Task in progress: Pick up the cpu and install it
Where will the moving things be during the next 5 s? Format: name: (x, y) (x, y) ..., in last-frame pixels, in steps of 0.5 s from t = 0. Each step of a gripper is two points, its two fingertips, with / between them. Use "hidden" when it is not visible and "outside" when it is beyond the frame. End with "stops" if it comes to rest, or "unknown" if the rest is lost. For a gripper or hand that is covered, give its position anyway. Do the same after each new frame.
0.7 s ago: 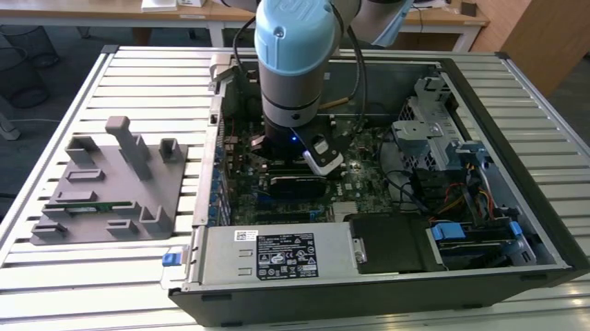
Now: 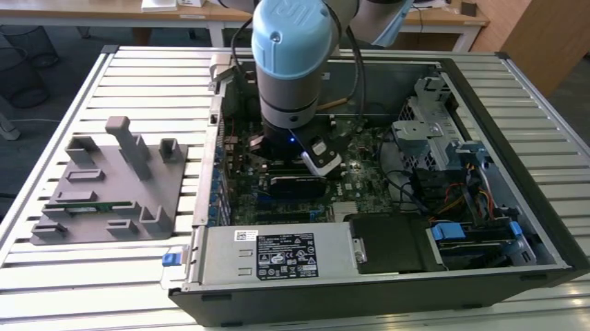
gripper: (287, 167)/(287, 167) (286, 167)/(286, 167) (286, 165)/(286, 165) (286, 165)/(286, 165) (286, 165)/(286, 165) (285, 163)/(285, 163) (284, 163)/(284, 163) (284, 163)/(284, 163) (284, 159)/(284, 159) (284, 154)/(284, 154) (284, 150)/(284, 151)

